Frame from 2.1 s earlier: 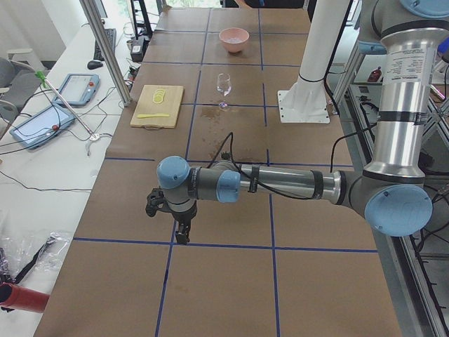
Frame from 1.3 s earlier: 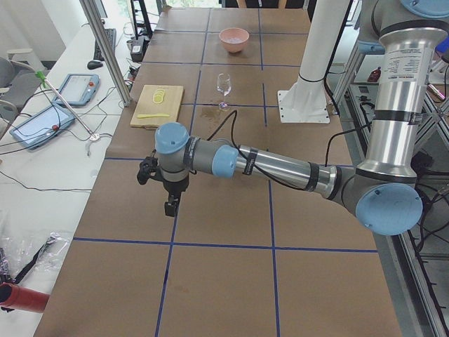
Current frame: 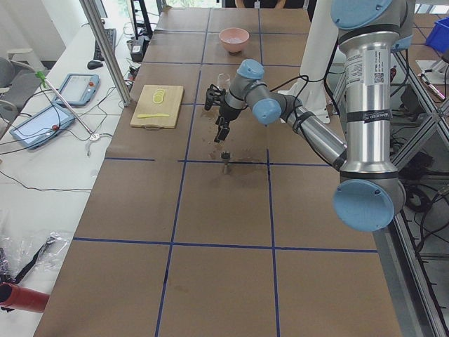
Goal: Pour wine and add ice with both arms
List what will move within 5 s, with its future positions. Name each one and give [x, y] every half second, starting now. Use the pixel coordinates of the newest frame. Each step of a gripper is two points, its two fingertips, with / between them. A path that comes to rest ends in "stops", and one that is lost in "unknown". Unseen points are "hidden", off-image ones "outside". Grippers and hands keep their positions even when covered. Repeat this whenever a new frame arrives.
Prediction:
robot's left gripper: [216, 142]/[217, 126] [230, 151]/[230, 134] [242, 155]/[240, 139] [238, 162]/[234, 147] [230, 168]/[227, 153] [228, 172]/[225, 157] [226, 169]/[224, 154] [225, 170]/[223, 157] [224, 169]/[222, 158] stops

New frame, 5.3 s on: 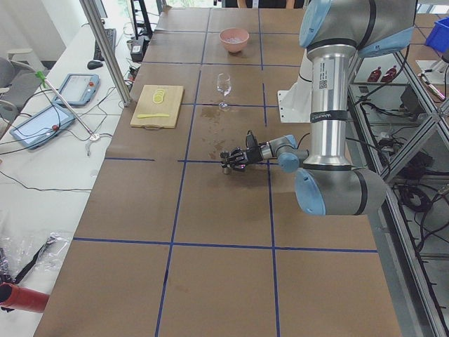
steel jigger: [225, 162] [224, 153] [222, 144] [217, 129] [209, 107] [204, 99] [204, 97] [205, 93] [207, 88] [210, 83] [212, 80]
robot's left gripper: [222, 166]/[221, 163] [221, 159]/[221, 155] [220, 151]/[219, 147] [213, 130]/[213, 127] [205, 112]/[205, 109] [199, 104]/[199, 100] [199, 103]/[199, 99] [200, 96]/[200, 93] [202, 88]/[202, 86] [207, 87]/[208, 85] [208, 81]/[209, 79]
robot's right gripper: [215, 7]/[219, 3] [215, 7]/[219, 3] [216, 9]/[220, 5] [216, 10]/[220, 6] [216, 10]/[220, 6] [216, 14]/[219, 10] [216, 23]/[220, 18] [217, 25]/[220, 20] stops

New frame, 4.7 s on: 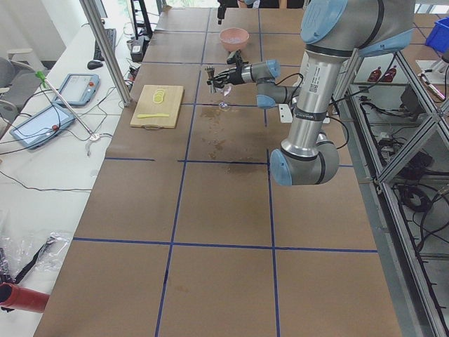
steel jigger: [211, 80] [212, 79] [213, 78] [215, 78] [217, 78] [220, 79] [220, 77] [219, 76] stops
robot's left gripper: [207, 84]/[209, 82] [209, 80]/[210, 78] [209, 82]/[210, 80] [211, 82]/[213, 80] [214, 81]/[215, 80] [216, 81]/[217, 80] [215, 79]/[217, 80] [214, 78]/[216, 79] [214, 77]/[215, 79] stops

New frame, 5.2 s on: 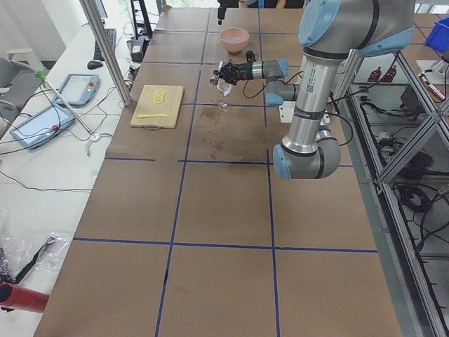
steel jigger: [217, 74] [218, 74] [221, 72] [223, 71] [224, 74] [223, 76] [221, 86] [217, 98] [214, 111] [212, 119] [211, 125]
robot's left gripper: [214, 74]/[215, 77] [215, 74]/[216, 77] [217, 72]/[219, 75] [219, 72]/[220, 74] [219, 76]/[220, 76] [217, 78]/[219, 76] [215, 85]/[217, 83] [210, 97]/[211, 95] [209, 110]/[210, 108] [208, 128]/[209, 126] [207, 128]/[208, 125]

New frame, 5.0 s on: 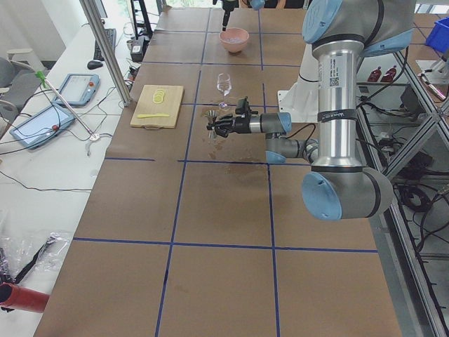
steel jigger: [211, 125] [211, 129] [210, 132] [210, 132] [210, 132] [211, 134] [211, 139] [211, 143] [215, 147] [219, 151] [222, 152]
robot's left gripper: [207, 128]/[208, 125] [207, 131]/[208, 128] [206, 136]/[208, 133] [207, 136]/[208, 133] [207, 135]/[208, 132] [207, 135]/[208, 132] [207, 137]/[208, 134] [207, 146]/[208, 142] [209, 153]/[210, 149] [216, 153]/[216, 150] [218, 156]/[219, 152]
robot's right gripper: [224, 32]/[226, 26] [227, 37]/[229, 30] [230, 40]/[231, 33] [232, 43]/[233, 35] [235, 44]/[235, 37] [235, 44]/[236, 40] [235, 42]/[235, 41] [234, 38]/[234, 36] [232, 32]/[232, 31] [231, 27]/[231, 26] [229, 22]/[230, 21]

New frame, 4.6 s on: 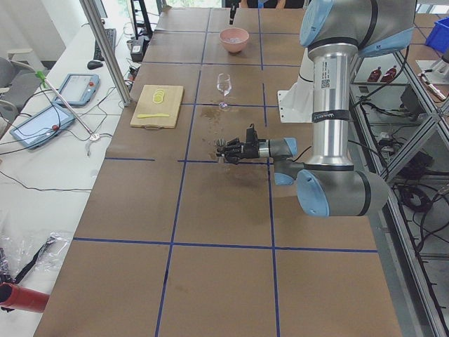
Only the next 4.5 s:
robot's left gripper: [217, 154]/[217, 151] [219, 155]/[219, 152] [220, 156]/[220, 152] [220, 157]/[220, 153] [220, 158]/[221, 153] [220, 159]/[221, 153] [220, 162]/[222, 152] [223, 163]/[226, 149] [225, 166]/[229, 152] [230, 171]/[235, 156]

